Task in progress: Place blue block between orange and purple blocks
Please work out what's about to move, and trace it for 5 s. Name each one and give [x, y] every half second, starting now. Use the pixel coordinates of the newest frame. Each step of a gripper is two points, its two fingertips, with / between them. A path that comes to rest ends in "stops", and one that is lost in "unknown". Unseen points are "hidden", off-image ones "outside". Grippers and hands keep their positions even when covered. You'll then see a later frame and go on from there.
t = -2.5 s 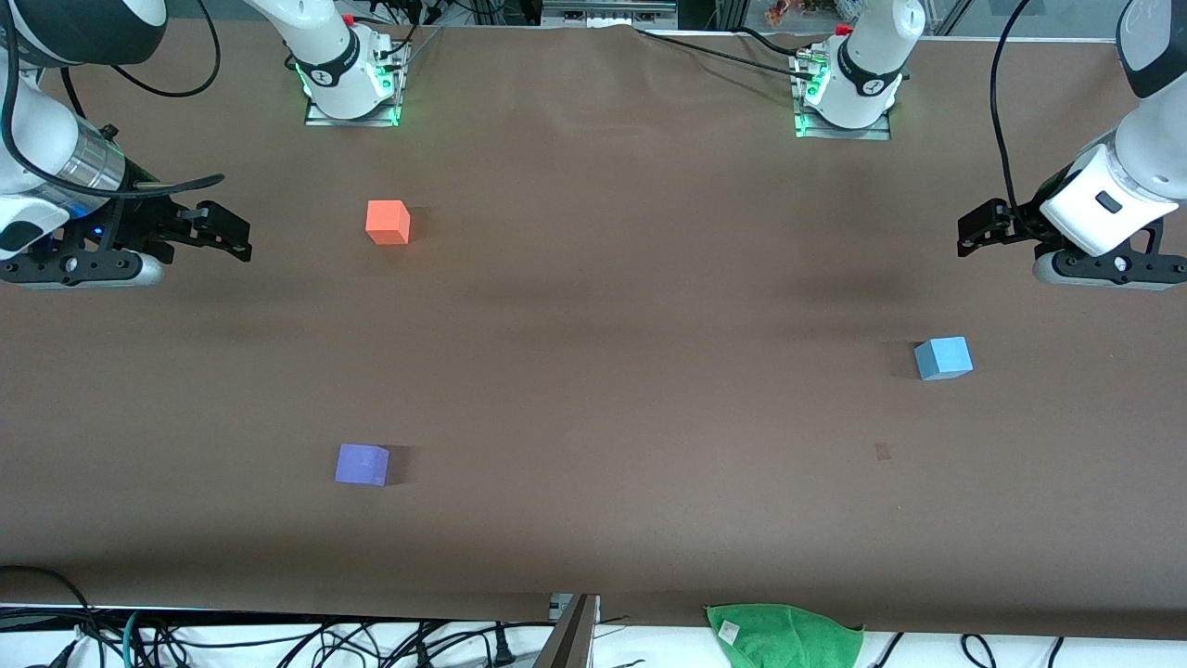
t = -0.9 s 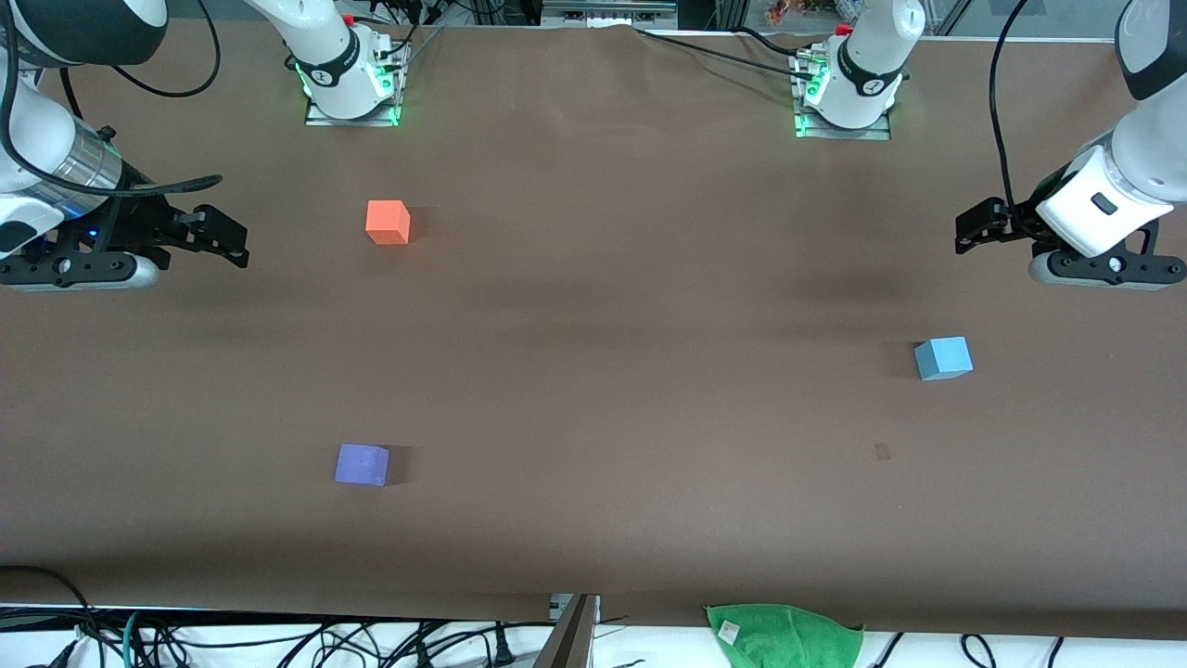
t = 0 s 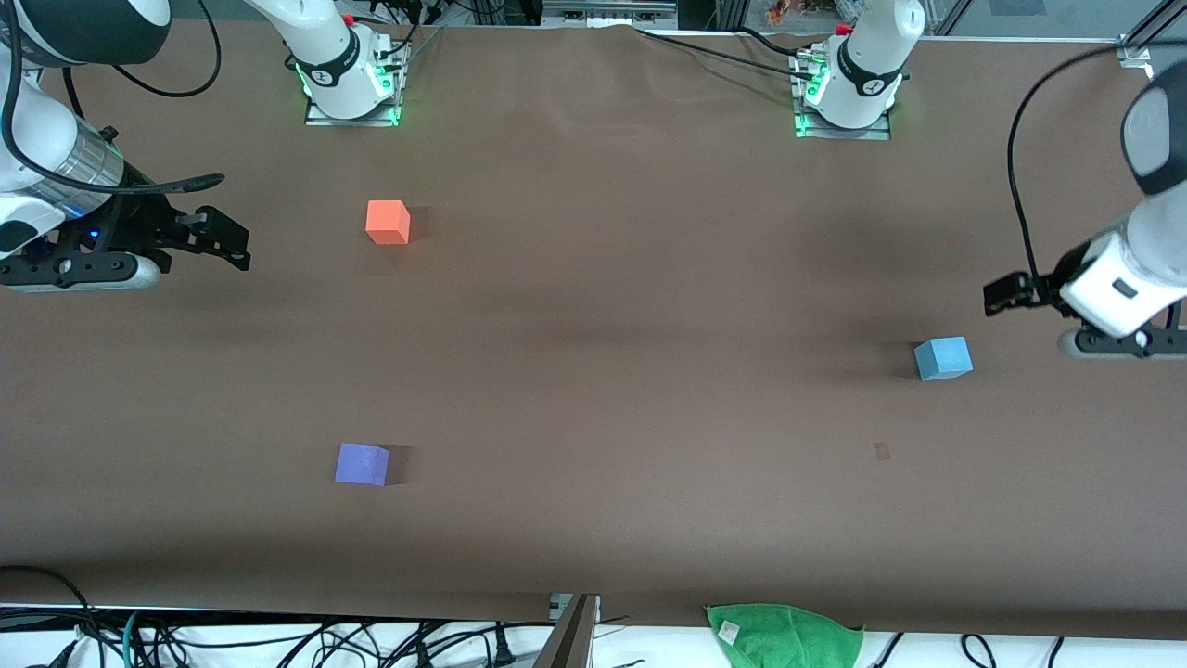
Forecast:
light blue block: [942, 358] [942, 358] [942, 358] [942, 358] [933, 355] [897, 351] [864, 347] hidden hidden [597, 308] [597, 308]
robot's left gripper: [989, 307]/[1059, 307] [975, 354]/[1033, 350] [936, 365]/[987, 362] [926, 359]/[971, 356] [930, 352]/[959, 350] [926, 348]/[959, 348] [837, 340]/[873, 341] [667, 302]/[701, 303] [583, 300]/[612, 299] [576, 305]/[620, 305] [606, 286]/[660, 287]

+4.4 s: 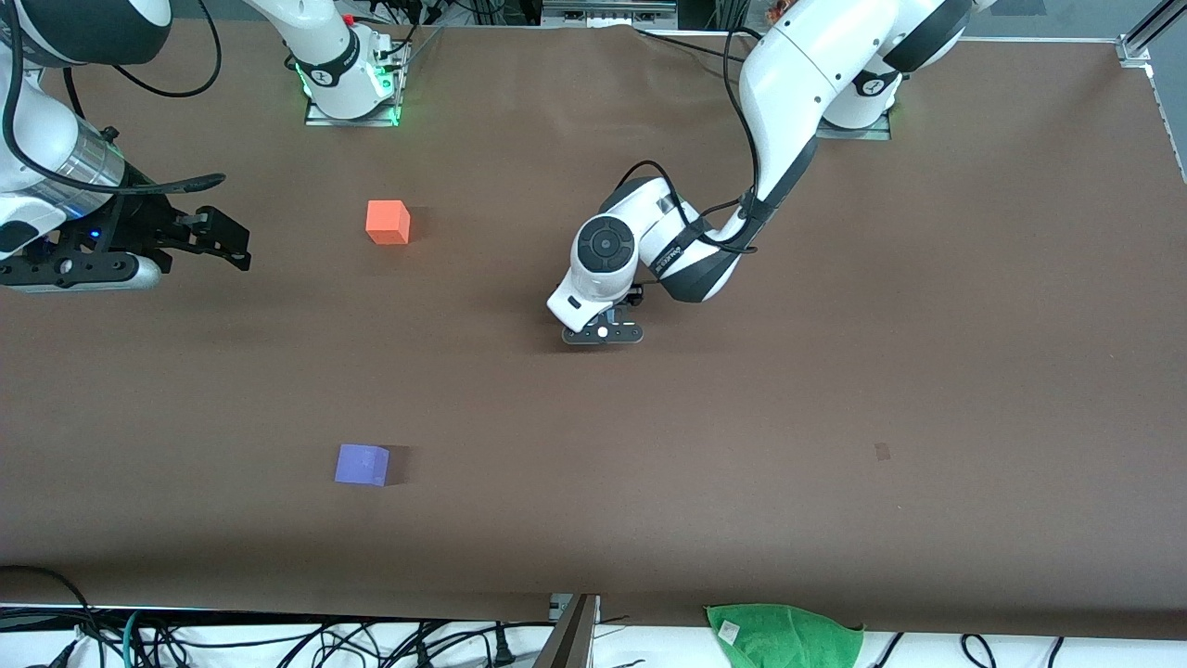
light blue block: [597, 308] [597, 308] [597, 308] [597, 308] [597, 308] [597, 308] [597, 308] [597, 308] [593, 312] [556, 330] [448, 345]
robot's left gripper: [579, 303]/[616, 302] [590, 296]/[641, 296] [728, 258]/[795, 260] [917, 262]/[992, 265] [952, 230]/[1023, 232] [975, 212]/[1047, 216] [968, 224]/[1040, 230] stops
robot's right gripper: [173, 266]/[245, 264] [174, 267]/[246, 265] [227, 291]/[295, 286] [343, 291]/[406, 277] [504, 313]/[559, 310] [575, 306]/[624, 307] [566, 301]/[614, 303] [569, 299]/[617, 303] [578, 305]/[611, 308] [541, 327]/[573, 329] [409, 341]/[442, 339]

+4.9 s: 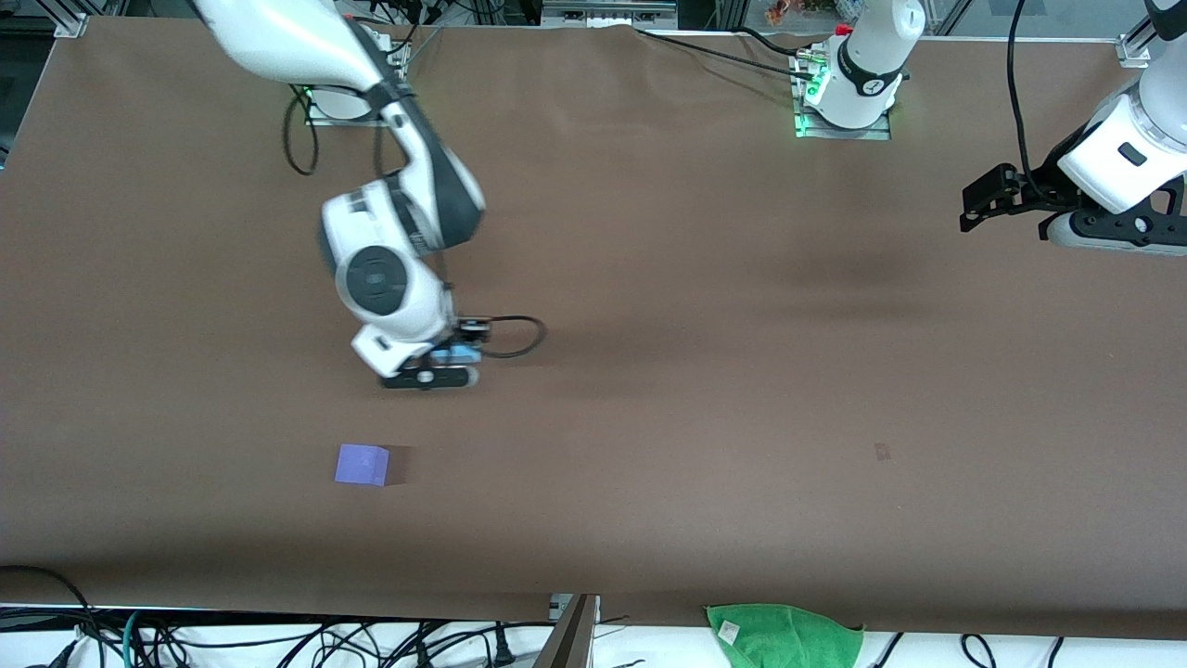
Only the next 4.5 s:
light blue block: [454, 345] [424, 342] [393, 340] [371, 338] stops
robot's left gripper: [964, 225]/[1037, 231] [964, 224]/[1036, 231] [983, 215]/[1055, 219] [994, 217]/[1064, 220] [991, 216]/[1062, 219] [964, 212]/[1035, 220] stops
robot's right gripper: [440, 340]/[473, 339] [347, 339]/[378, 337] [351, 335]/[381, 334] [355, 335]/[384, 335] [358, 335]/[388, 334] [353, 334]/[393, 333] [340, 338]/[389, 336] [297, 271]/[355, 267] [219, 205]/[286, 201] [188, 211]/[259, 206]

